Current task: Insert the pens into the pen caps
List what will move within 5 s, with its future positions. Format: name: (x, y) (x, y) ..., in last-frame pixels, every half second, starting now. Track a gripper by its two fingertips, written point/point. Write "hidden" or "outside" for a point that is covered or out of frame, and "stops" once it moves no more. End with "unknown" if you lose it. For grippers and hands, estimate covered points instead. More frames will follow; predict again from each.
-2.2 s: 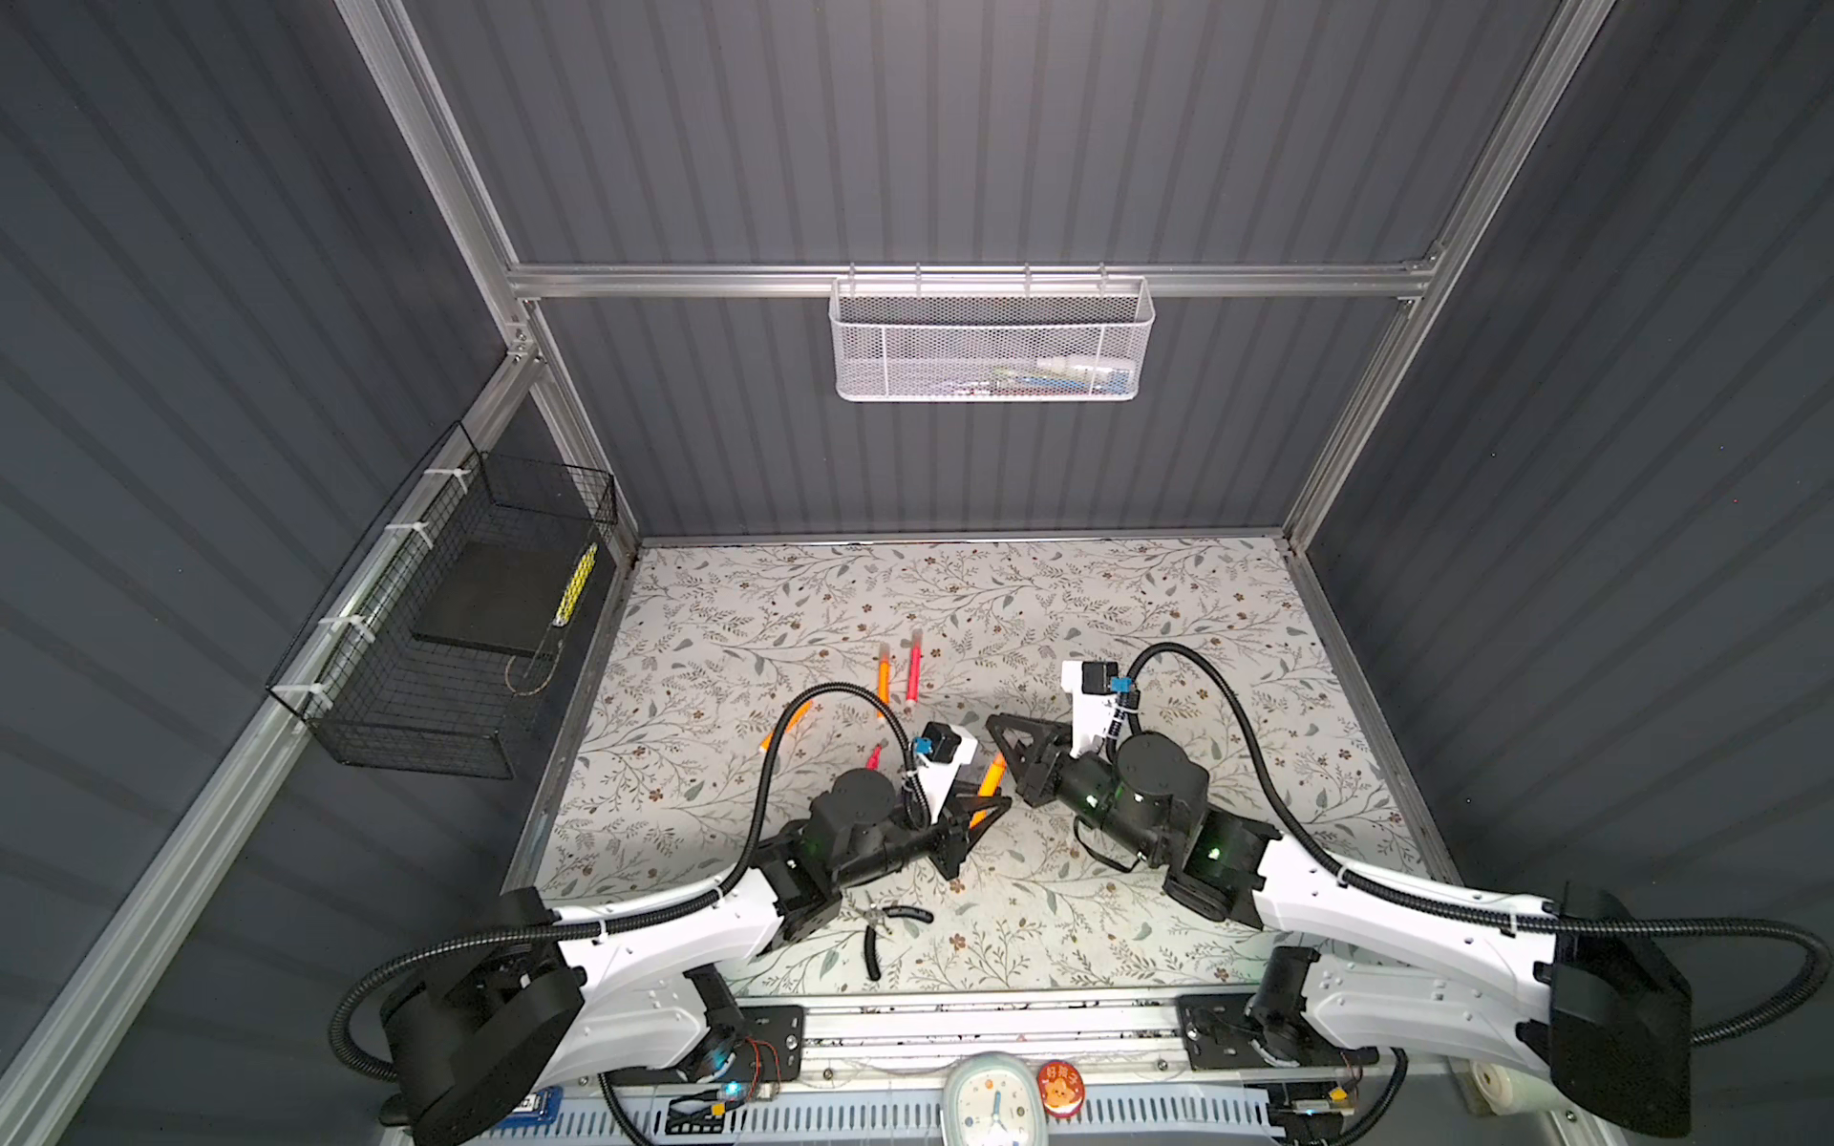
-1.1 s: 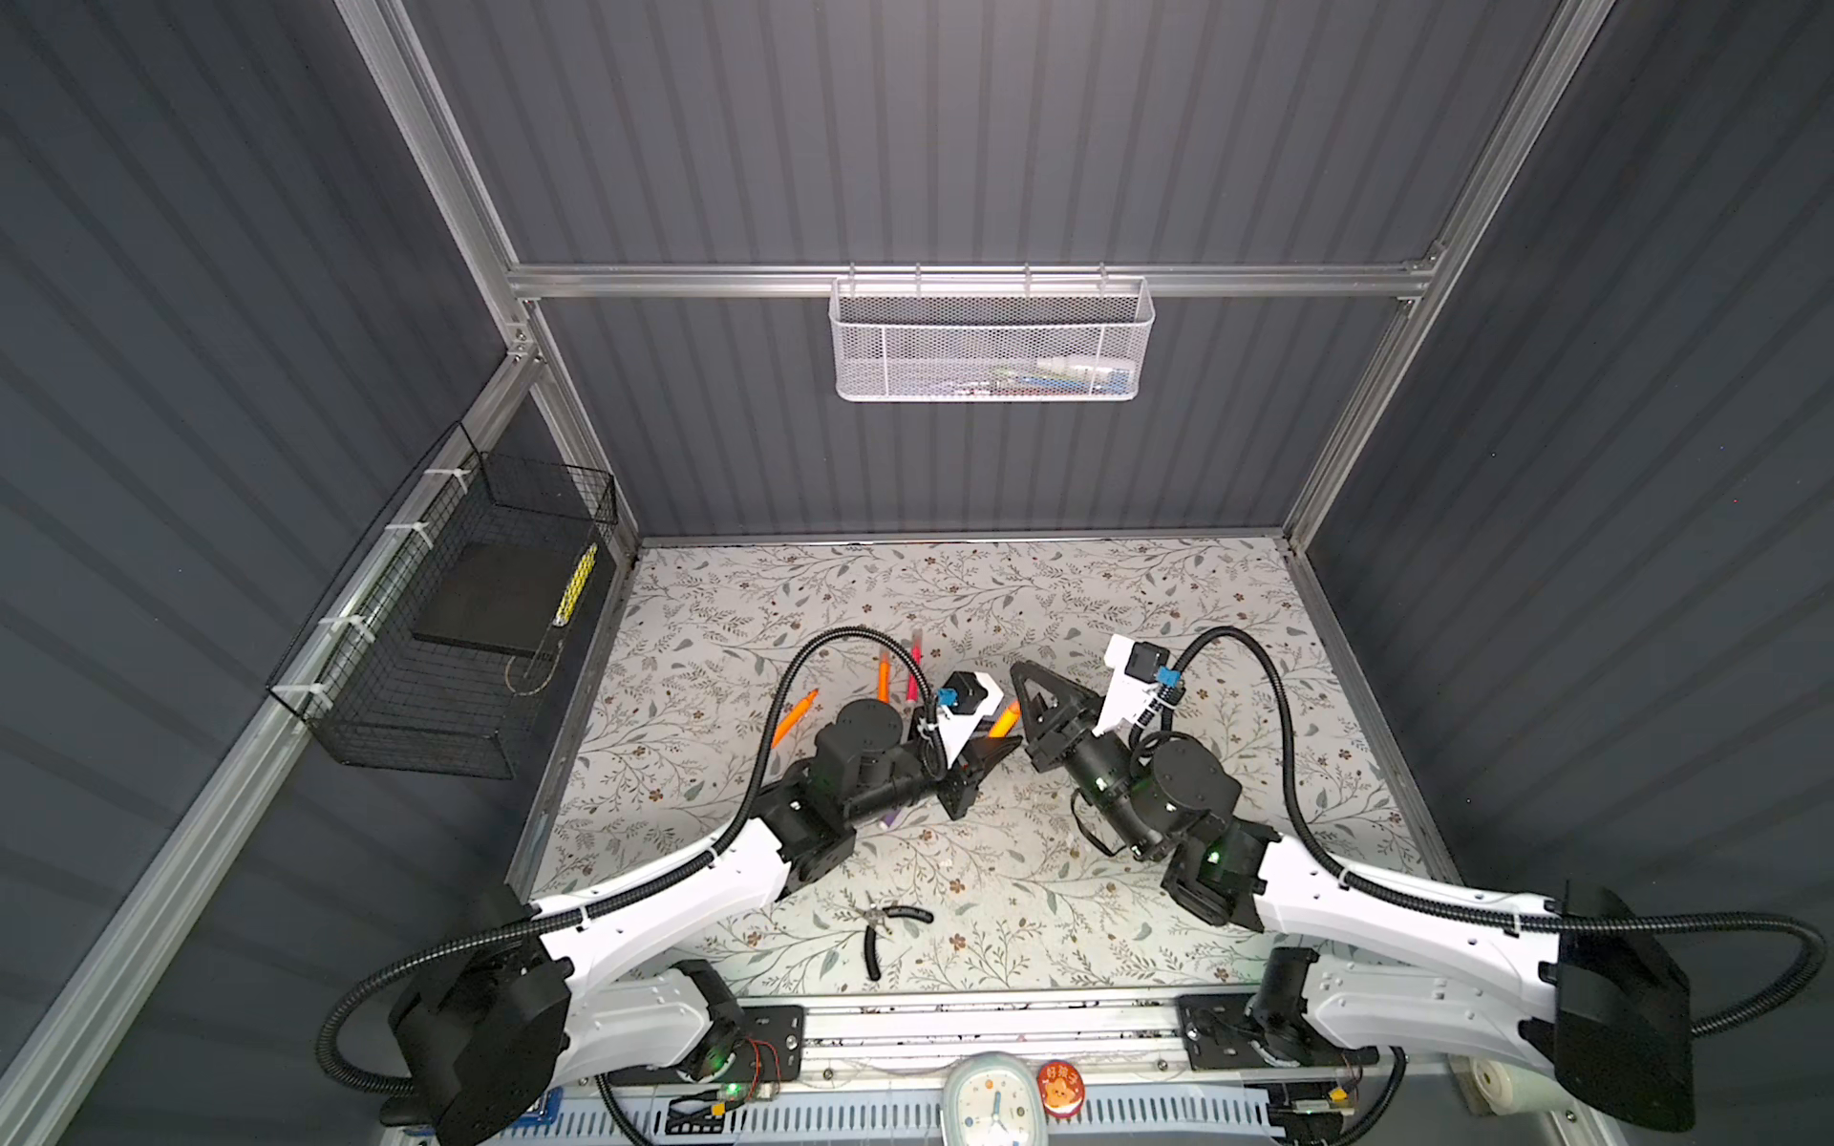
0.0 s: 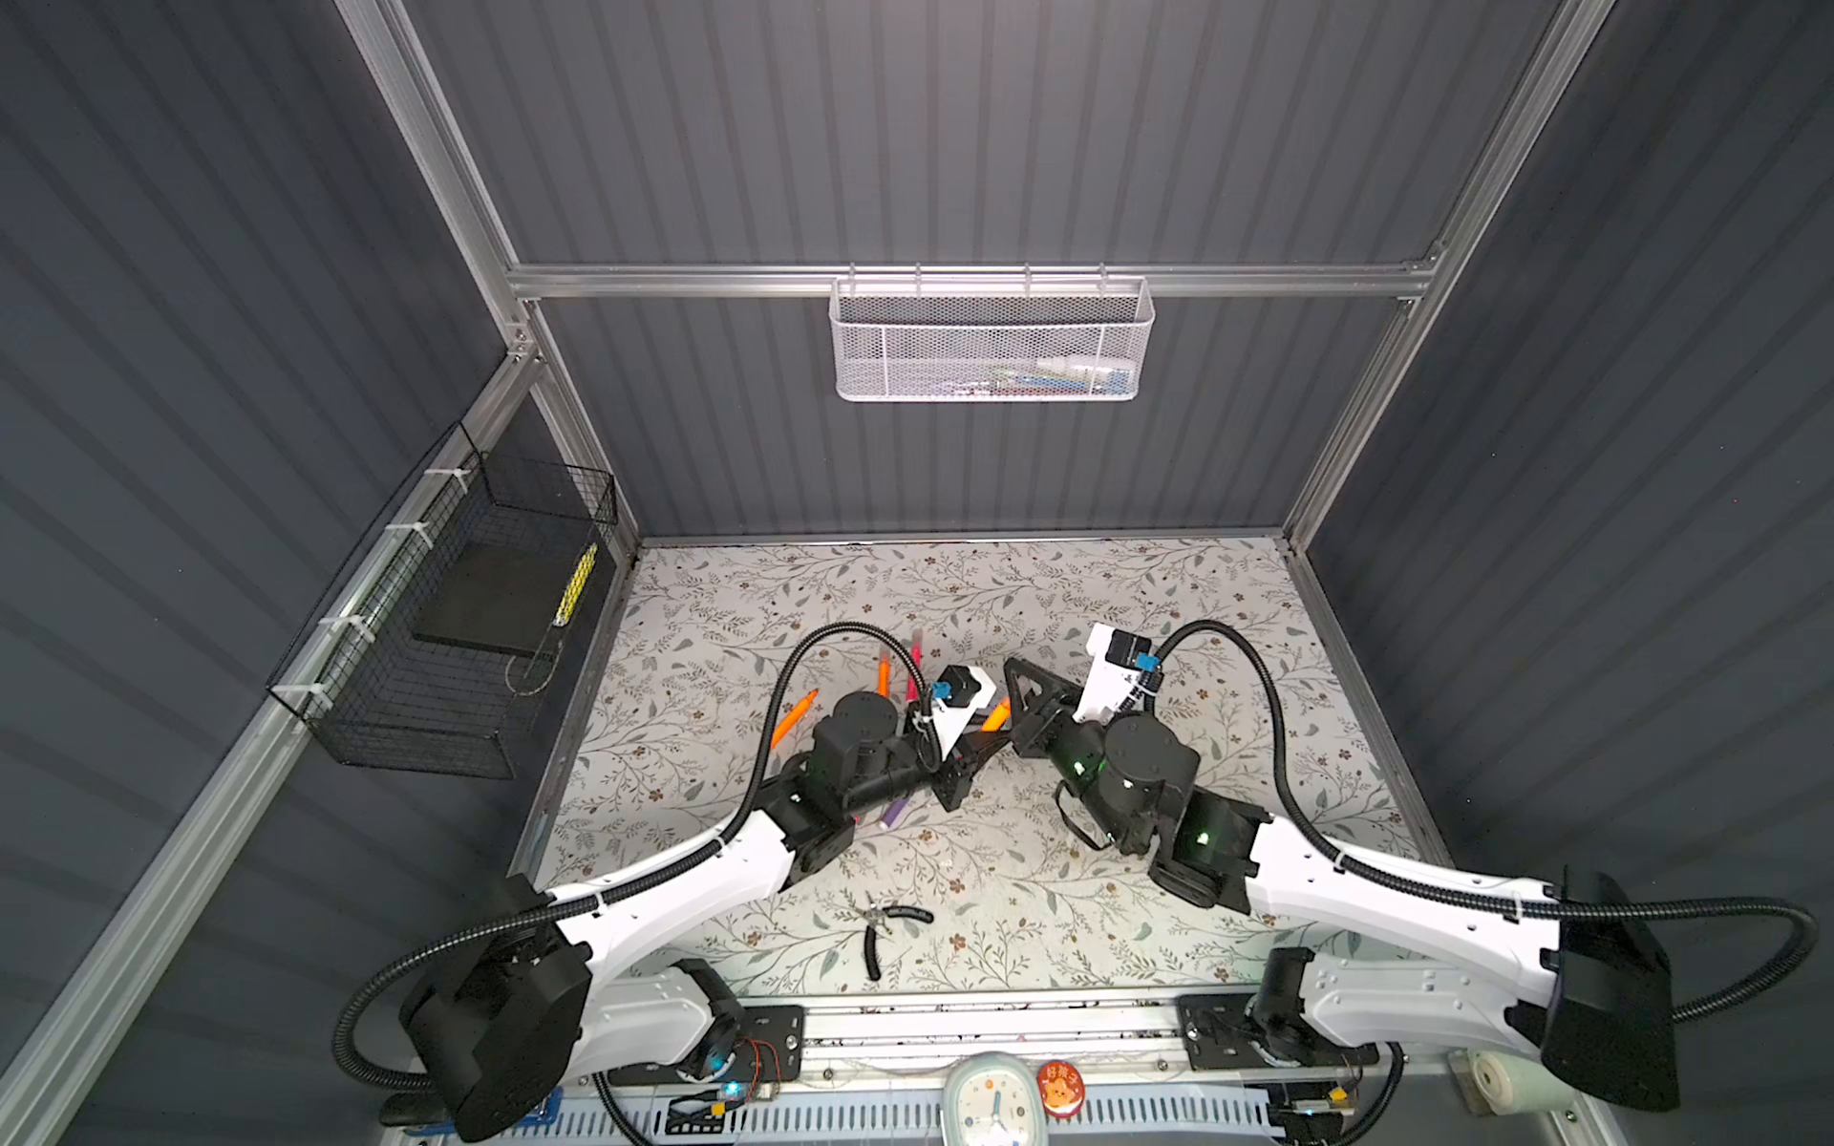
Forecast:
orange pen: (994, 719) (975, 705) (963, 696) hidden (946, 690) stops
purple pen: (908, 788) (908, 788) (908, 788) (908, 788) (908, 788) (908, 788) (908, 788) hidden hidden (983, 791) (983, 799)
left gripper: (986, 731)/(1012, 739) (966, 716)/(988, 723) (952, 705)/(972, 711) (945, 699)/(968, 704) (943, 691)/(973, 697) (931, 715)/(965, 722) (912, 761)/(944, 770) (908, 785)/(940, 799) (940, 791)/(962, 801) (968, 799)/(987, 810) (974, 805)/(997, 815)
right gripper: (1003, 670)/(1014, 659) (1060, 742)/(1065, 707) (1097, 787)/(1097, 738) (1104, 792)/(1104, 743) (1109, 795)/(1109, 745) (1106, 801)/(1105, 750) (1095, 809)/(1093, 759) (1086, 817)/(1080, 768) (1068, 822)/(1060, 774) (1042, 827)/(1029, 776) (1026, 817)/(1014, 768)

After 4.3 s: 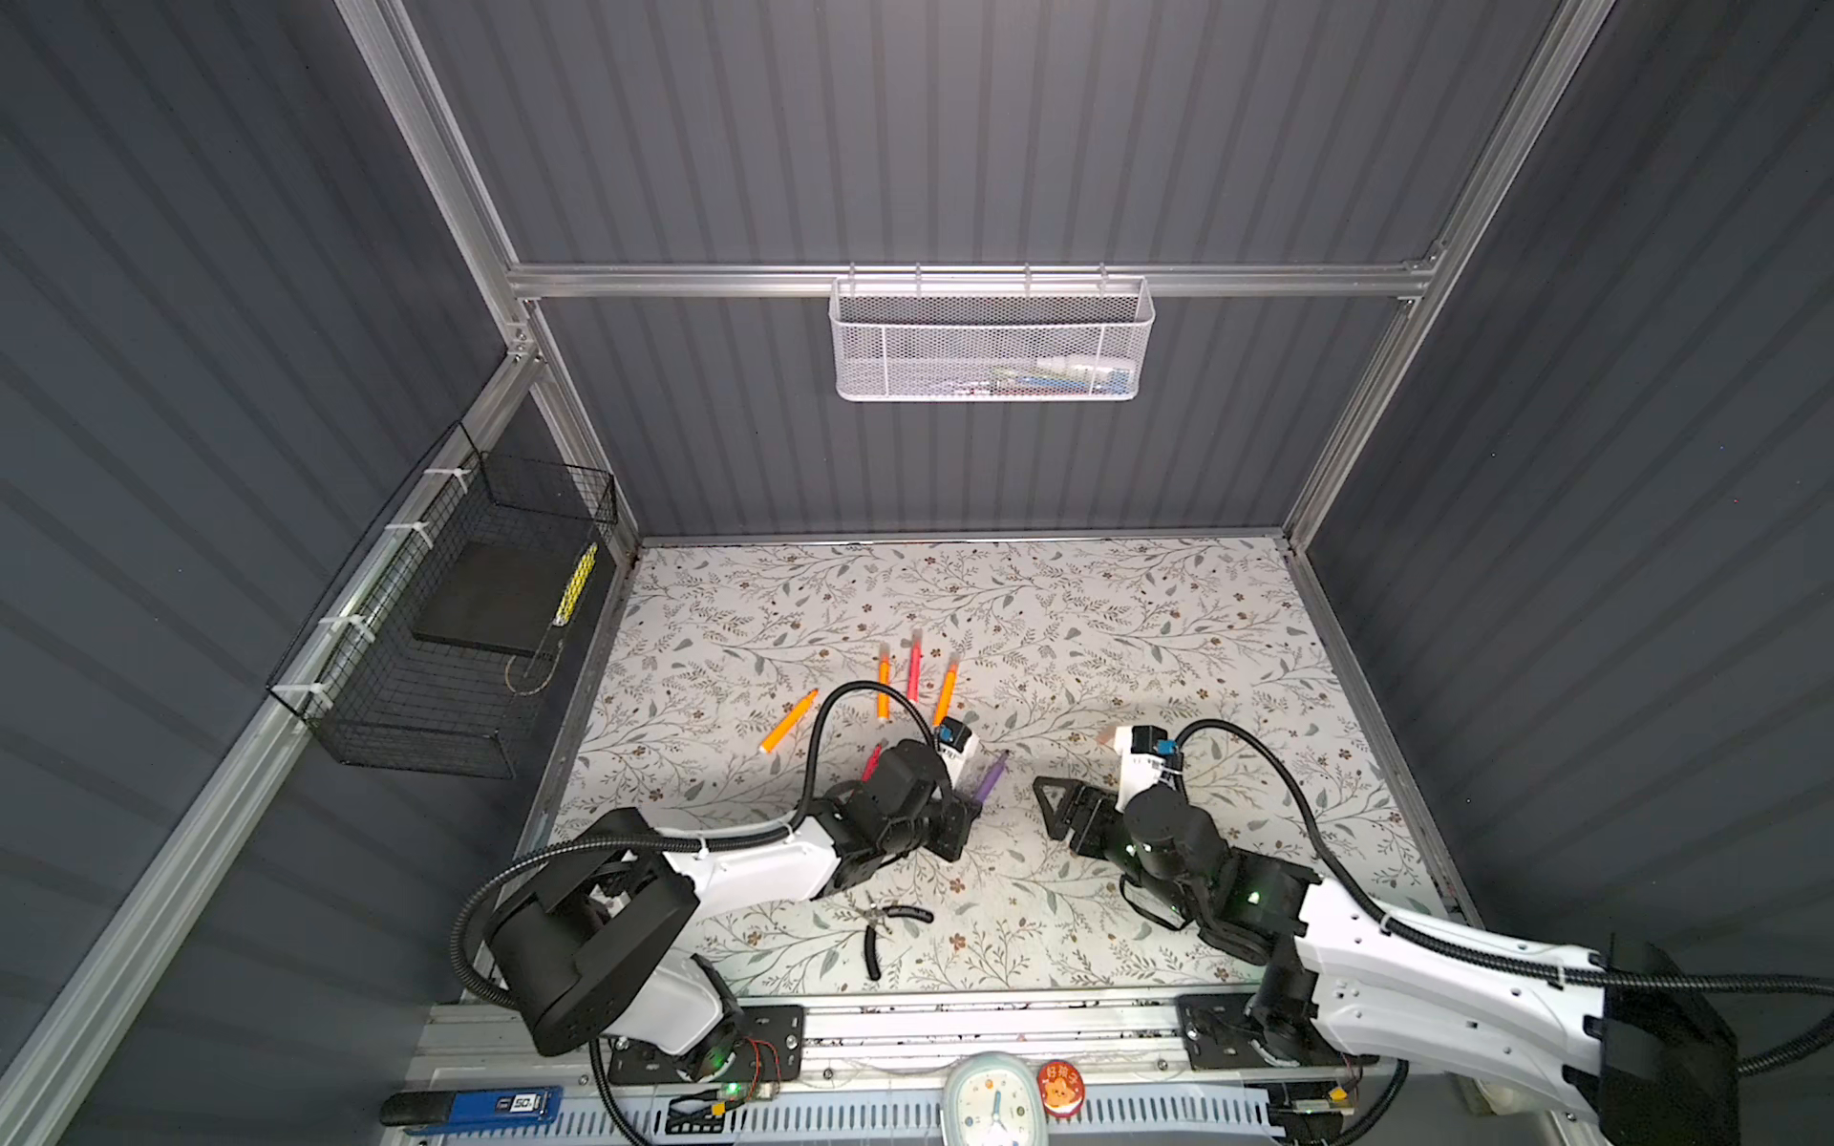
purple pen: (983, 788) (983, 796) (983, 804) (982, 810) (975, 802) (942, 774) (909, 766) stops
left gripper: (966, 796)/(983, 808) (972, 803)/(993, 813) (978, 809)/(1003, 818) (981, 813)/(1009, 822) (970, 809)/(993, 820) (934, 781)/(960, 789) (900, 779)/(931, 783) (889, 791)/(921, 794) stops
right gripper: (1049, 831)/(1035, 779) (1032, 821)/(1020, 771) (1016, 810)/(1006, 763) (999, 802)/(993, 756) (981, 800)/(988, 753) (1013, 795)/(1008, 747) (1072, 811)/(1073, 766) (1084, 817)/(1094, 774) (1081, 814)/(1084, 770) stops

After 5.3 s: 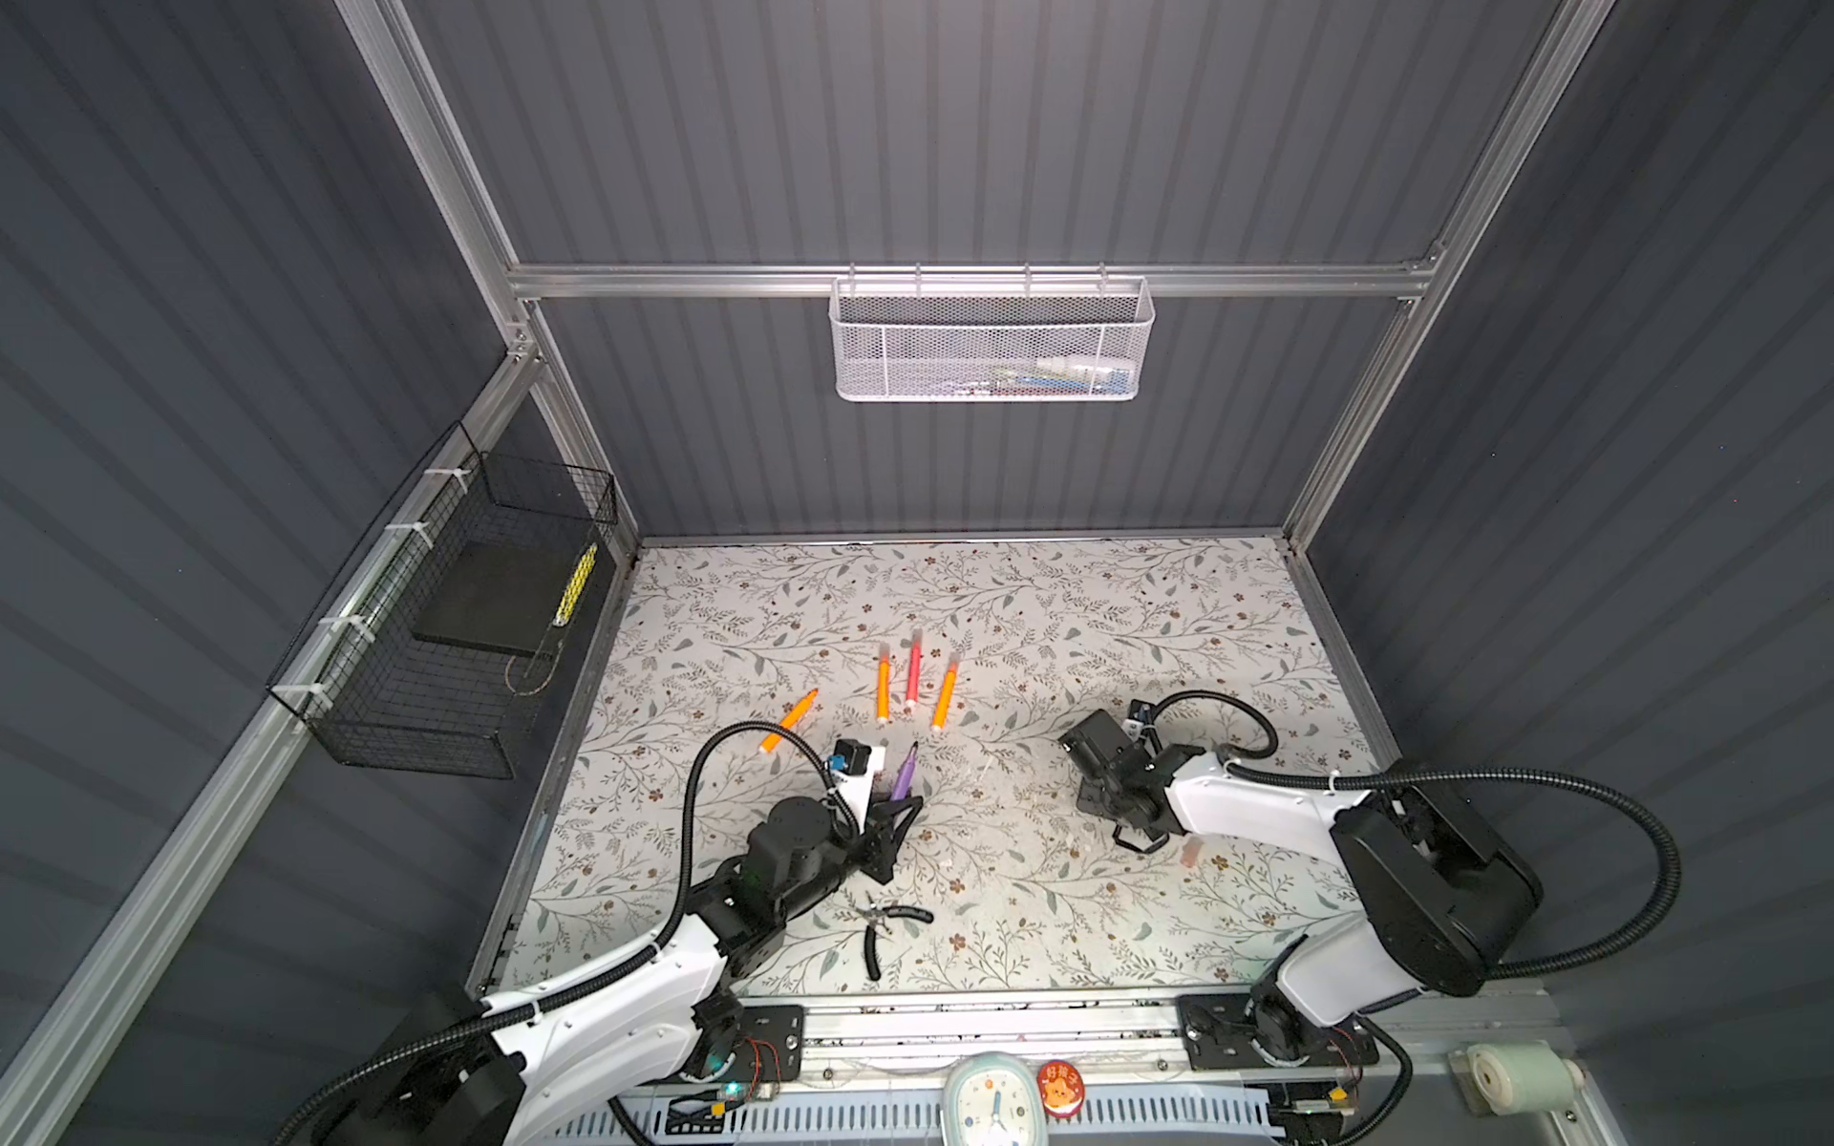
purple pen: (903, 779) (920, 796) (954, 799) (974, 800) (979, 796) (984, 794) (986, 794) (985, 792) (982, 783) (976, 772) (969, 762)
left gripper: (891, 799)/(923, 802) (908, 811)/(940, 817) (946, 815)/(977, 818) (965, 814)/(997, 817) (970, 811)/(1002, 814) (975, 811)/(1007, 814) (977, 810)/(1009, 812) (977, 806)/(1009, 809) (976, 793)/(1008, 796) (971, 777)/(1005, 783) (966, 765)/(1000, 771)
right gripper: (1080, 799)/(1083, 785) (1089, 805)/(1092, 791) (1047, 733)/(1050, 722) (1003, 727)/(1009, 716) (995, 730)/(1001, 719) (997, 728)/(1002, 719) (996, 728)/(1002, 719) (993, 727)/(999, 717) (988, 721)/(994, 709) (986, 721)/(998, 708) (1000, 742)/(1029, 725)

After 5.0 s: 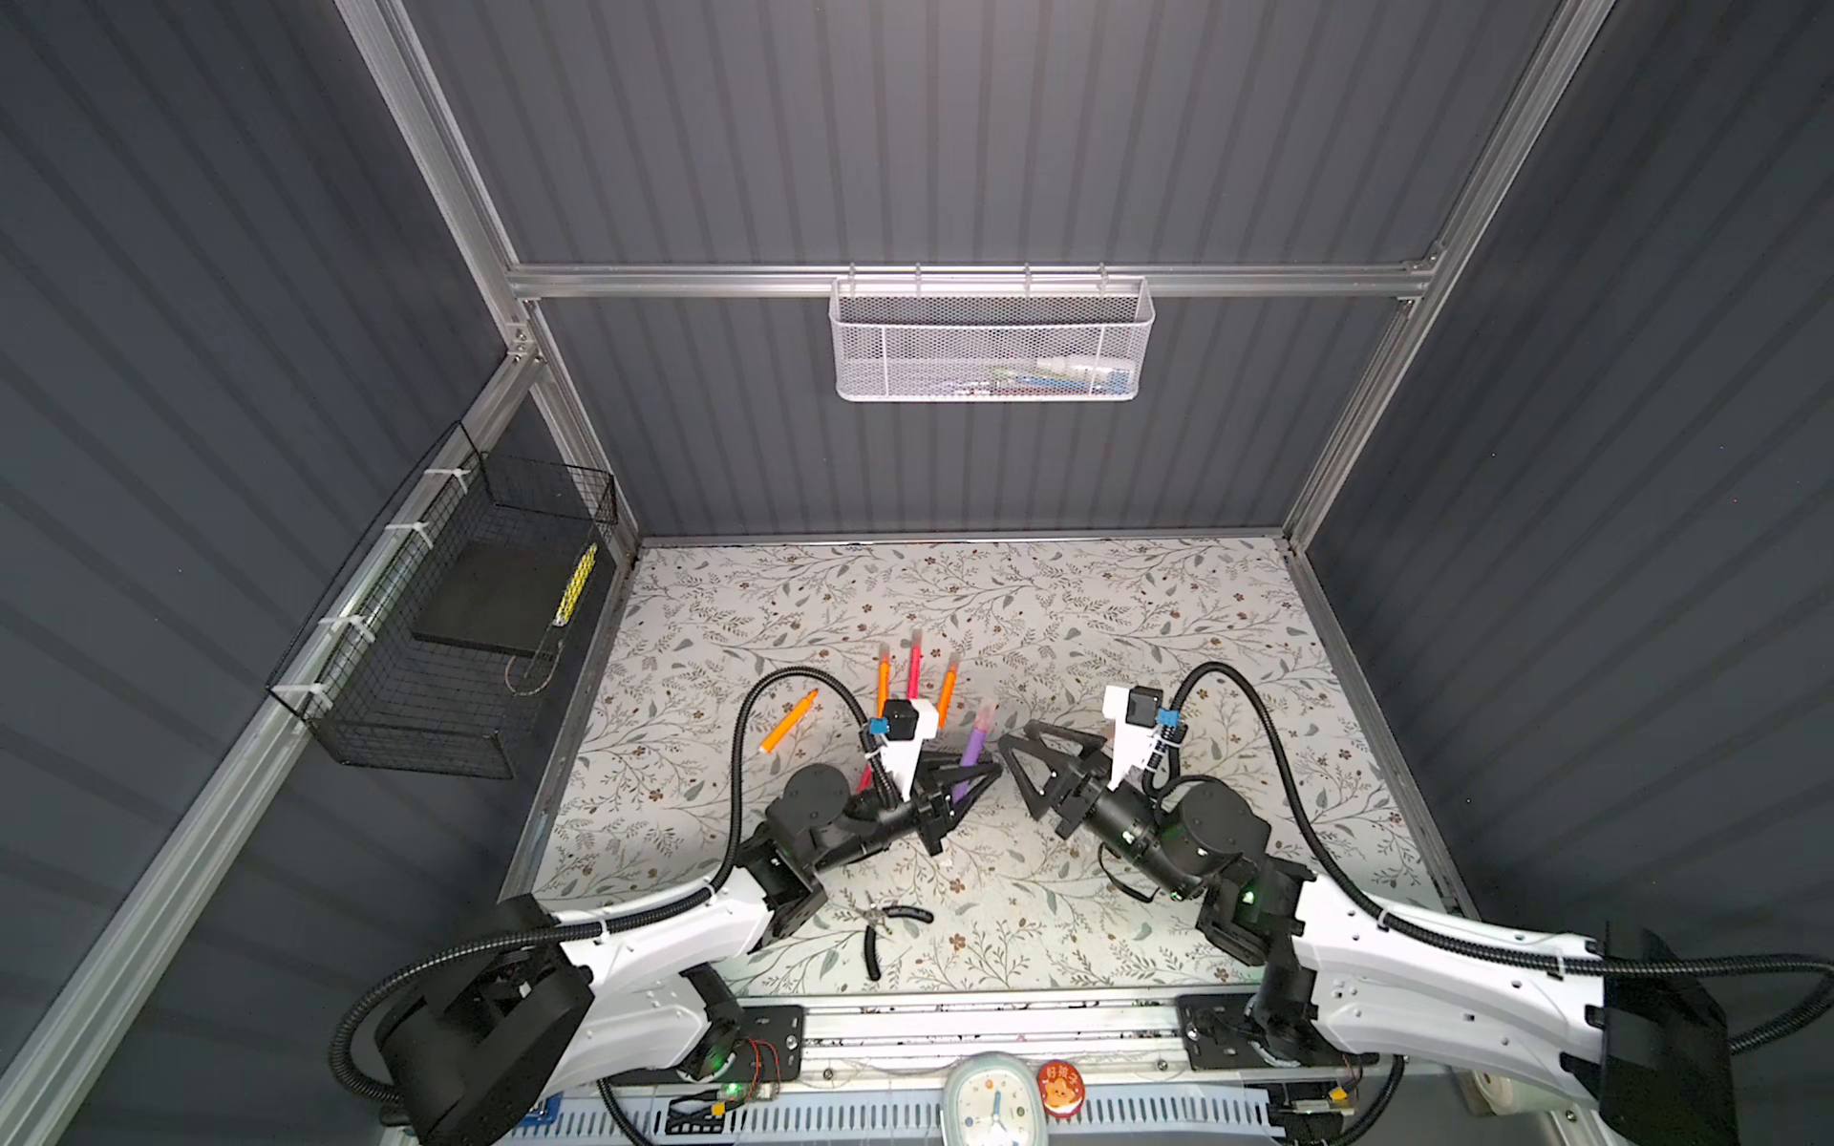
purple pen: (969, 762) (983, 774) (980, 776) (990, 750) (989, 732) (985, 722) (974, 731) (960, 750) (957, 762) (973, 747) (983, 725)
left gripper: (966, 765)/(1000, 771) (980, 782)/(1009, 791) (977, 785)/(1006, 791) (984, 756)/(1013, 764) (986, 738)/(1014, 744) (980, 730)/(1007, 737) (969, 738)/(995, 746) (956, 755)/(982, 763) (954, 765)/(981, 771) (967, 753)/(994, 758) (973, 732)/(997, 738)
right gripper: (1000, 742)/(1029, 725) (991, 708)/(1020, 693) (980, 708)/(991, 699) (994, 684)/(1006, 673) (997, 666)/(1009, 655) (990, 660)/(1001, 648) (978, 675)/(995, 665) (965, 703)/(991, 693) (996, 747)/(1010, 716) (1072, 790)/(1065, 731) (1091, 796)/(1090, 744)

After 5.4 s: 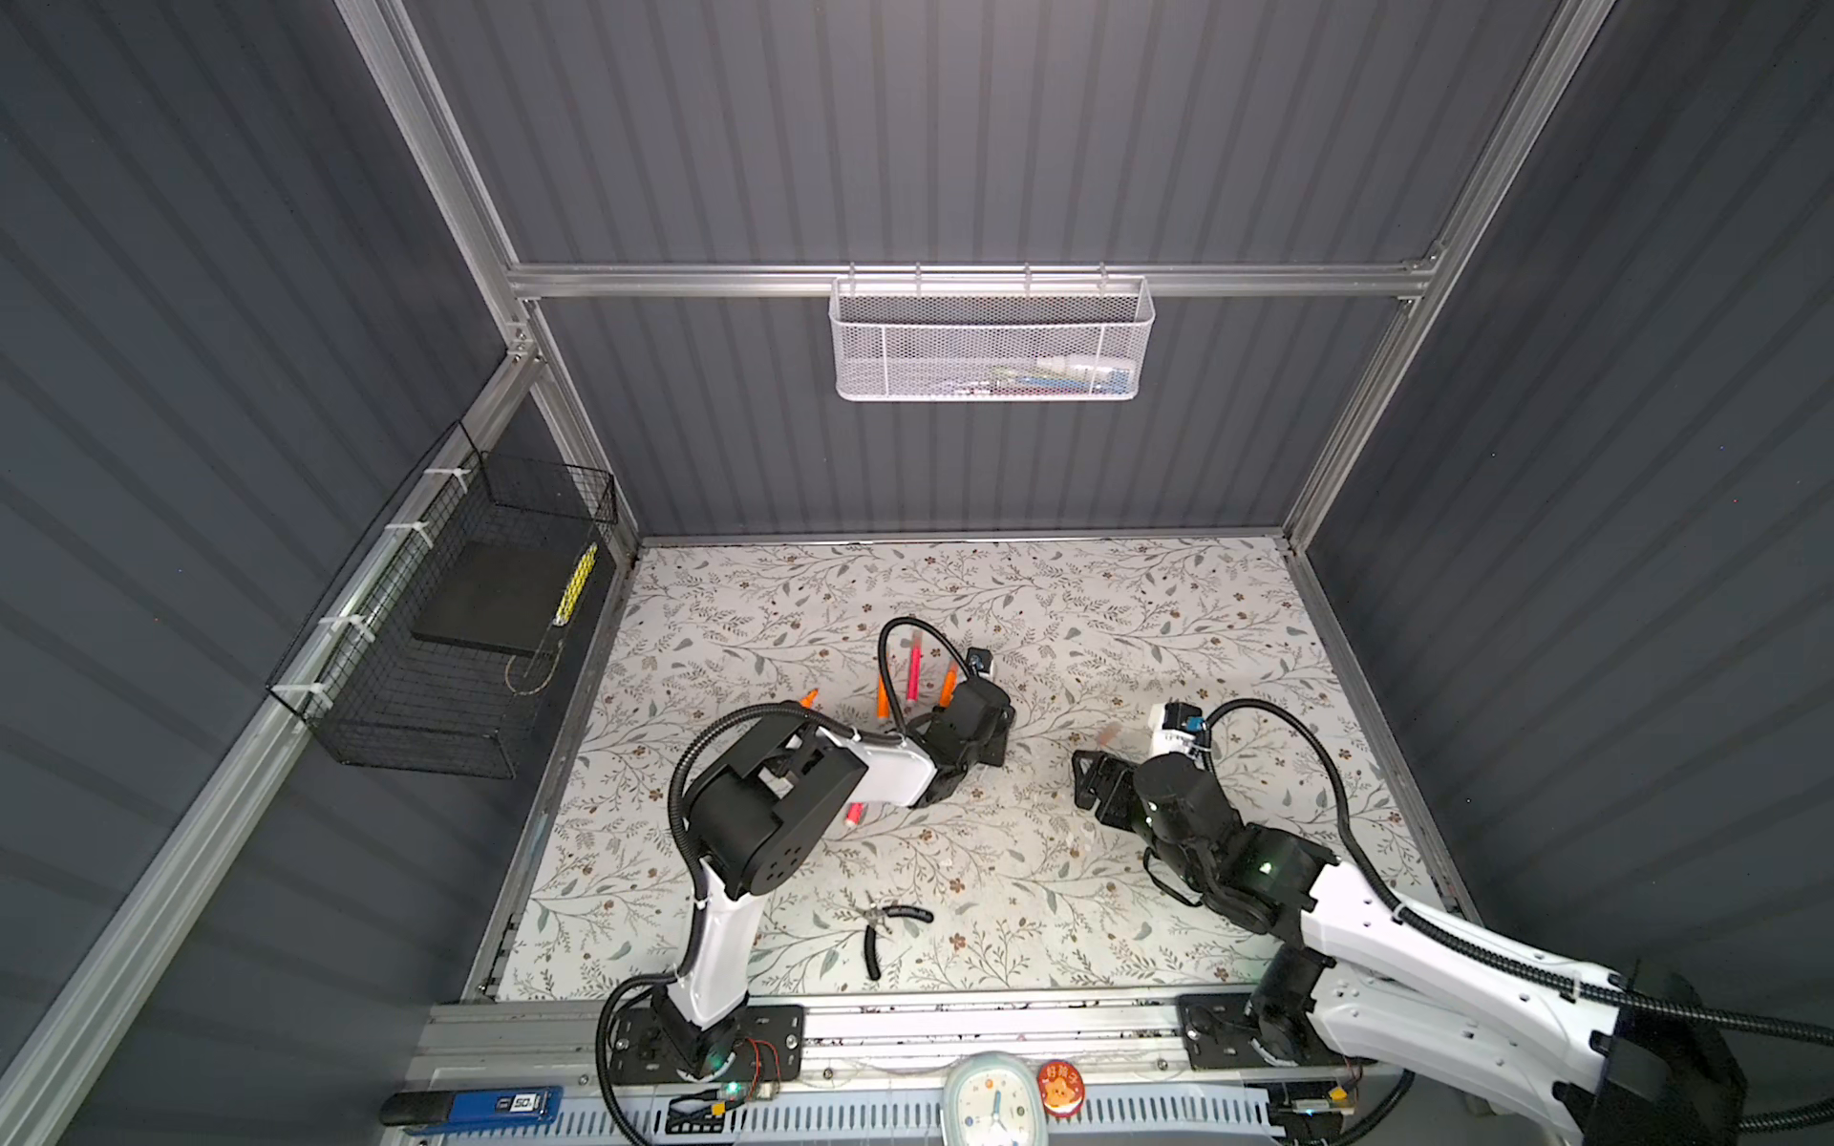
pink pen: (863, 785) (863, 785) (863, 785) (863, 785) hidden hidden (954, 765) stops
left gripper: (971, 725)/(997, 731) (969, 725)/(1000, 731) (960, 662)/(986, 656) (854, 776)/(891, 785) (854, 785)/(885, 794) (888, 779)/(911, 788) (940, 774)/(960, 782) (949, 780)/(969, 791) stops
right gripper: (1077, 802)/(1075, 753) (1075, 799)/(1075, 751) (1086, 796)/(1080, 745) (1080, 802)/(1077, 751) (1080, 805)/(1075, 753) (1077, 802)/(1075, 753) (1006, 799)/(986, 753) (967, 776)/(954, 732) (963, 776)/(953, 739) (974, 774)/(968, 736) (1016, 759)/(1020, 733)

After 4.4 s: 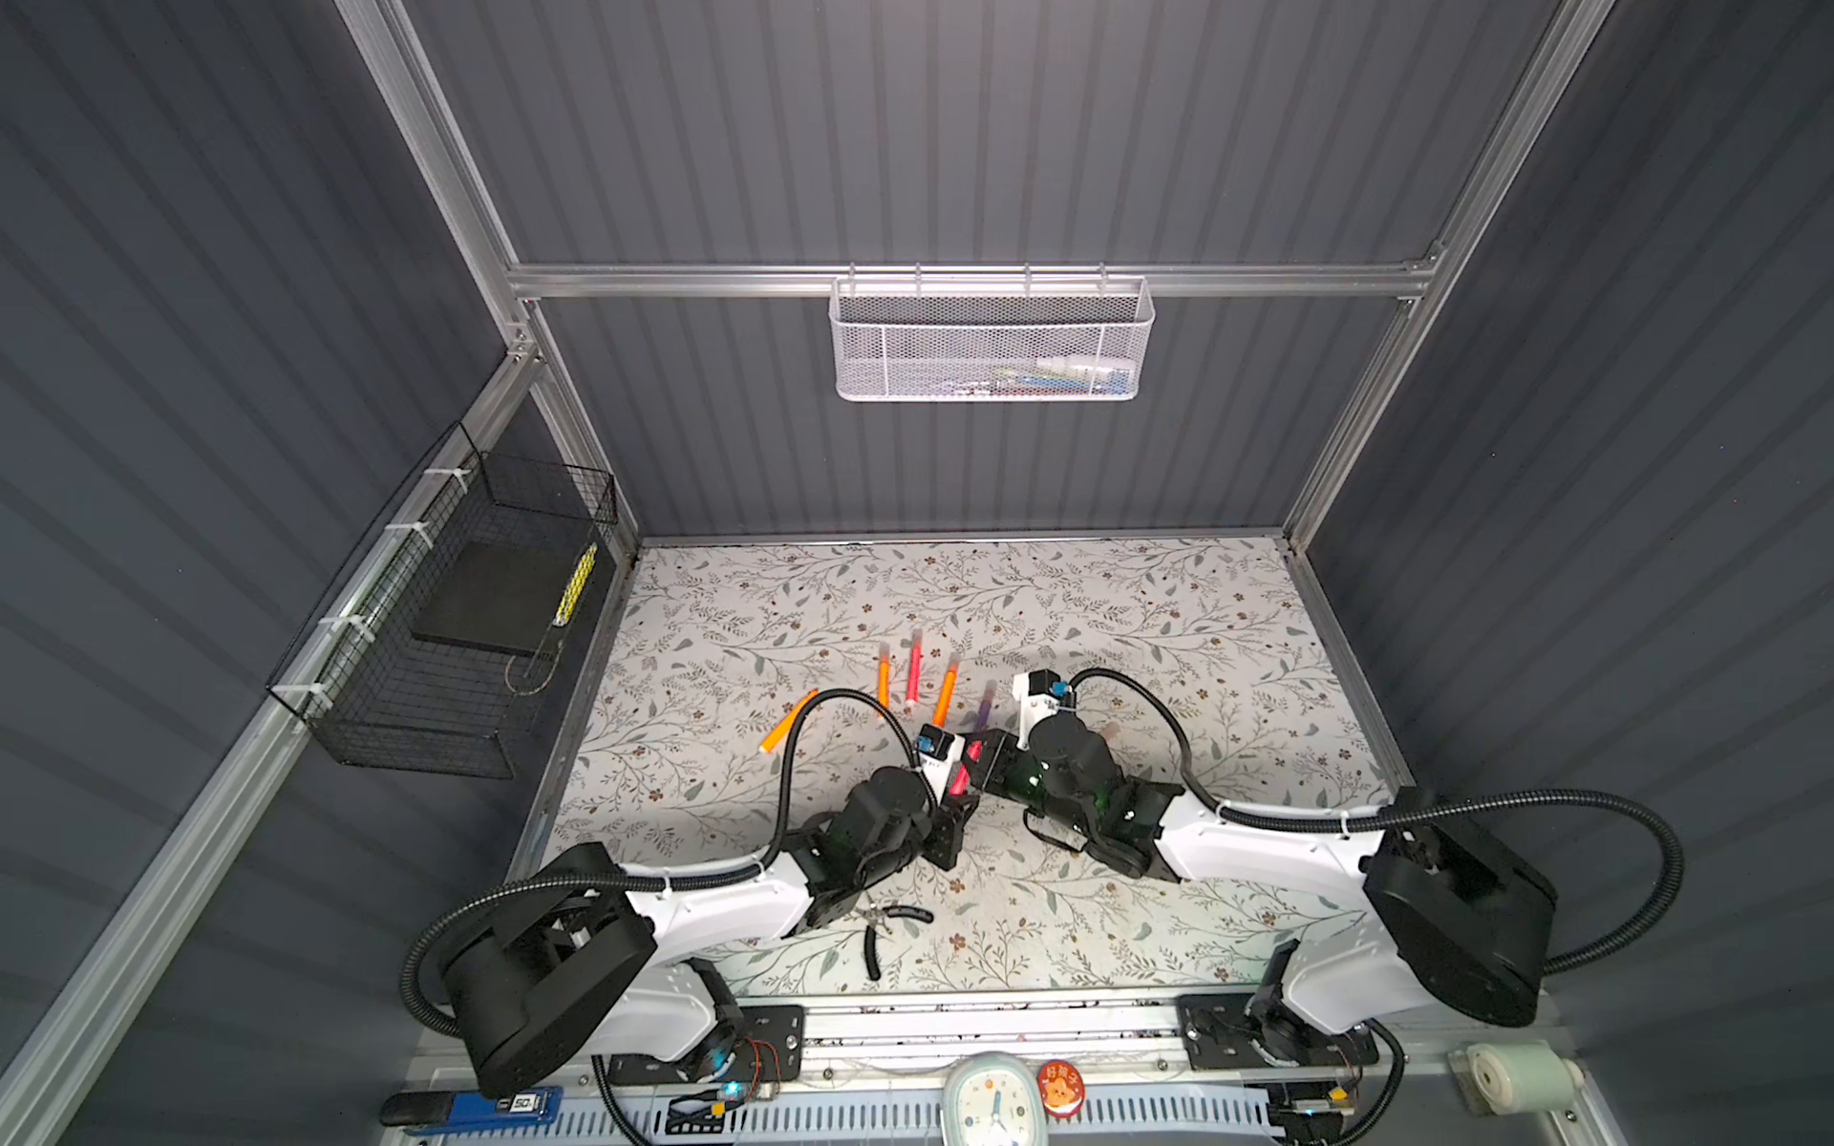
translucent pink pen cap: (1106, 736) hidden hidden hidden hidden hidden (1009, 716) stops
right gripper: (966, 776)/(957, 736) (1008, 762)/(1009, 733) (1050, 748)/(1062, 730) (1082, 736)/(1101, 727) (1076, 733)/(1087, 722) (1070, 731)/(1074, 717) (1017, 716)/(1022, 704) (1001, 703)/(1007, 692) stops

